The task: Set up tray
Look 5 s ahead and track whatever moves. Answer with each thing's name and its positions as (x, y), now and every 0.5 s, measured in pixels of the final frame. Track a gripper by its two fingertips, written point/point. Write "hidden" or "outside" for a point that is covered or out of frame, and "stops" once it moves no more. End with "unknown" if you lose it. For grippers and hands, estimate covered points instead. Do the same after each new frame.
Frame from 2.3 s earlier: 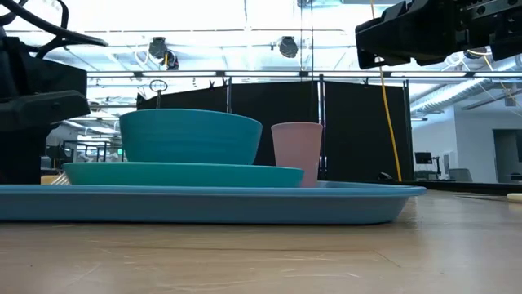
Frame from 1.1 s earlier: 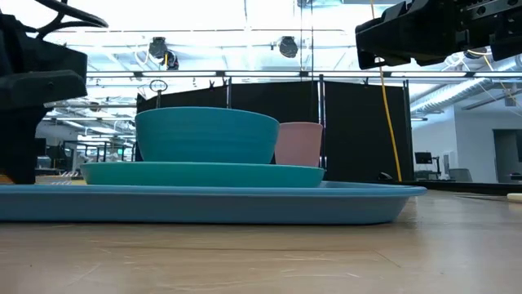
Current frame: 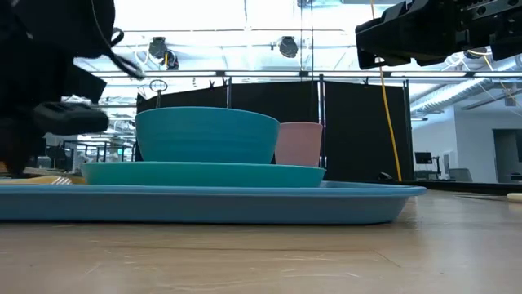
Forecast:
metal fork: (57, 185) (55, 185) hidden hidden (71, 184) (70, 184) (68, 183) (68, 183) (68, 183) (68, 183) hidden
metal spoon: (39, 172) (41, 175) (47, 180) hidden hidden hidden hidden hidden hidden hidden hidden
robot's left gripper: (9, 169)/(9, 169) (8, 173)/(8, 173) (5, 195)/(7, 196) (11, 194)/(15, 195) (19, 191)/(33, 195) (25, 186)/(37, 189) (52, 175)/(63, 178) (35, 177)/(48, 181) (31, 180)/(44, 184) (19, 196)/(31, 200) (14, 193)/(22, 196)

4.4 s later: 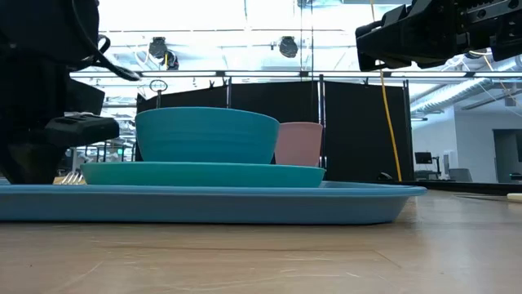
robot's left gripper: (17, 200)/(30, 203) (13, 193)/(24, 197) (19, 196)/(25, 198) (47, 200)/(52, 201) (51, 198)/(52, 198) (59, 189)/(61, 189) (39, 181)/(40, 182) (48, 172)/(49, 172) (68, 178)/(78, 181) (58, 182)/(64, 184) (89, 181)/(93, 182)

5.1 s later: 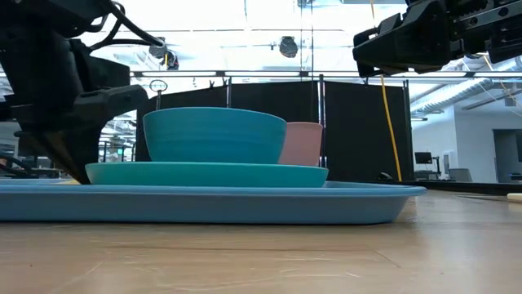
teal bowl: (214, 140) (225, 141) (225, 141) (225, 141) (228, 141) stops
green plate: (207, 176) (207, 176) (207, 176) (207, 176) (213, 176) (219, 176) stops
robot's left gripper: (89, 182)/(93, 182) (85, 193)/(90, 193) (74, 194)/(78, 195) (53, 192)/(58, 193) (97, 192)/(102, 191) (93, 189)/(98, 189) (87, 187)/(92, 187) (79, 185)/(84, 185) (123, 138)/(126, 137) (137, 19)/(139, 16) outside
robot's right gripper: (347, 63)/(347, 63) (347, 63)/(347, 63) (347, 63)/(347, 63) (347, 63)/(347, 63) (347, 63)/(347, 63) (362, 34)/(362, 34) (359, 36)/(359, 36) (358, 38)/(358, 38) (337, 72)/(337, 72) (330, 83)/(330, 83) (355, 112)/(355, 112)

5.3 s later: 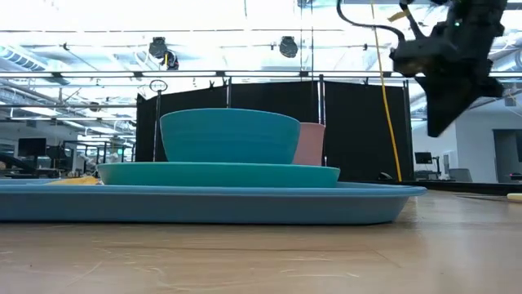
knife with cream handle: (506, 198) (506, 198) (506, 198) (506, 198) (502, 198) (495, 198) (447, 137) (389, 61) (355, 15) hidden hidden
robot's left gripper: outside outside outside outside outside outside (40, 52)/(37, 51) (74, 25)/(72, 26) outside outside outside
robot's right gripper: (426, 140)/(426, 140) (437, 174)/(450, 178) (483, 185)/(508, 186) outside outside outside (498, 211)/(504, 211) (374, 116)/(376, 120) outside outside outside

